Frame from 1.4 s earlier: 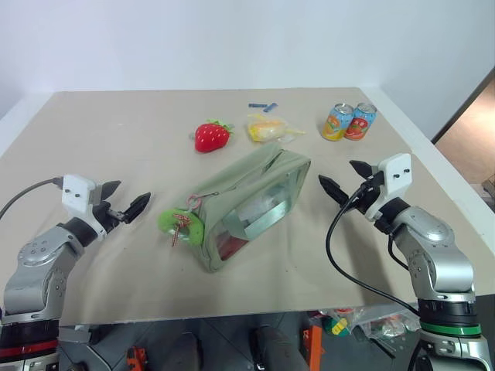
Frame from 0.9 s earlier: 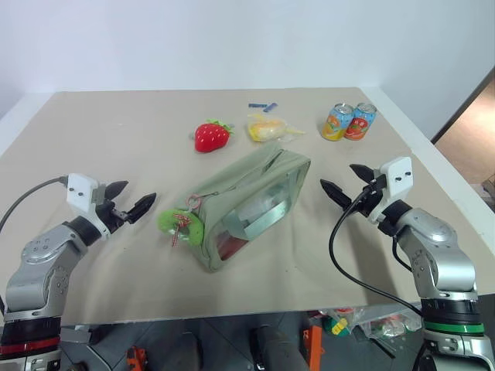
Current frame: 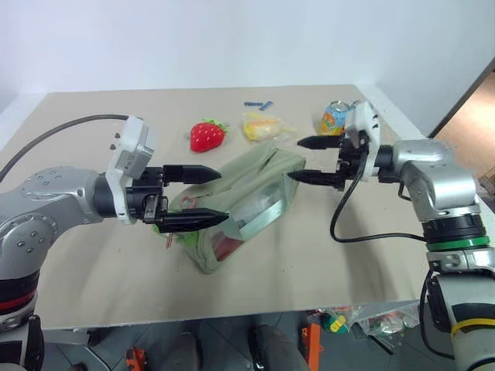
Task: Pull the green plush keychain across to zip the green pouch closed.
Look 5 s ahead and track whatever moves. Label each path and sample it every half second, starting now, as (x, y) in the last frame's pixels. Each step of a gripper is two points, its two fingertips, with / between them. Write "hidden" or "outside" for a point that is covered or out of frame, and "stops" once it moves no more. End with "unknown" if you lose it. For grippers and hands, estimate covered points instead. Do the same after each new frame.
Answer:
green zip pouch with clear window: (237, 204) (241, 192) (244, 181) (242, 178) (232, 190) (223, 199) stops
green plush keychain: (176, 227) (176, 214) (176, 200) (173, 192) (163, 183) (154, 176) (150, 176) (149, 178) (144, 174) (175, 156) (201, 167)
left gripper: (222, 175)/(230, 216) (217, 174)/(227, 212) (213, 172)/(224, 209) (209, 171)/(221, 207) (203, 168)/(217, 204) (166, 160)/(187, 186) (134, 166)/(157, 178) (144, 177)/(151, 184) (140, 170)/(144, 176) (170, 149)/(173, 155) (193, 160)/(197, 167)
right gripper: (296, 143)/(287, 174) (300, 139)/(293, 160) (305, 136)/(299, 146) (302, 141)/(297, 146) (296, 168)/(290, 174) (290, 187)/(284, 195) stops

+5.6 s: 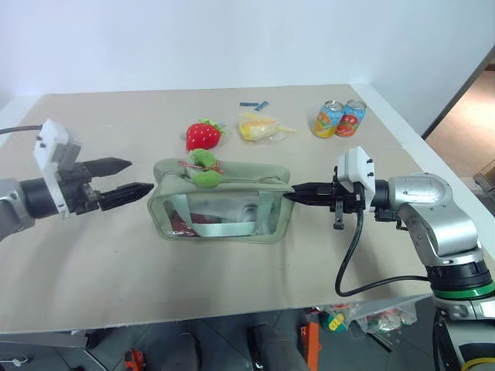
green zip pouch with clear window: (220, 200) (221, 201) (220, 201) (224, 201) (227, 201) (230, 201) (234, 202) (235, 201) (237, 196) (241, 189) (248, 186)
green plush keychain: (203, 169) (201, 169) (198, 169) (201, 167) (204, 165) (207, 164) (209, 158) (210, 151) (220, 138) (235, 126) (247, 116)
left gripper: (132, 163)/(155, 185) (142, 176)/(166, 198) (145, 175)/(166, 198) (154, 179)/(169, 195) (164, 184)/(173, 193) (173, 188)/(178, 190) (176, 188)/(181, 191) (177, 186)/(182, 189) (180, 180)/(184, 183) (184, 170)/(188, 173) (191, 173)/(194, 176)
right gripper: (288, 187)/(283, 195) (287, 186)/(281, 195) (286, 186)/(280, 195) (267, 172)/(263, 194) (248, 158)/(245, 193) (222, 148)/(220, 194) (213, 157)/(211, 172) (217, 156)/(214, 164) (232, 138)/(229, 147) (250, 126)/(247, 135) (265, 112)/(261, 120)

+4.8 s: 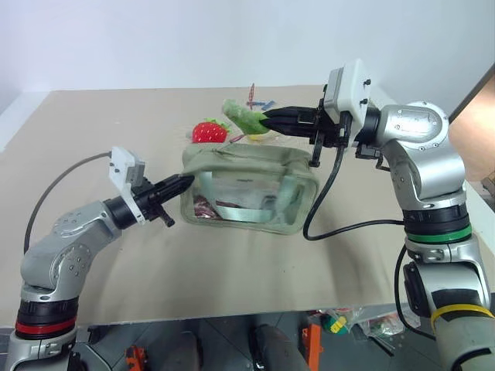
green plush keychain: (245, 117) (250, 114) (259, 110) (245, 129) (243, 143) (244, 148) (244, 142) (265, 124) (309, 122) (326, 154) (325, 181)
right gripper: (263, 113)/(259, 121) (269, 111)/(265, 119) (280, 111)/(277, 119) (292, 117)/(291, 123) (275, 96)/(266, 125) (256, 112)/(246, 149) (251, 134)/(244, 154) (270, 124)/(265, 134) (312, 123)/(308, 132) (334, 155)/(328, 163) (329, 177)/(322, 190)

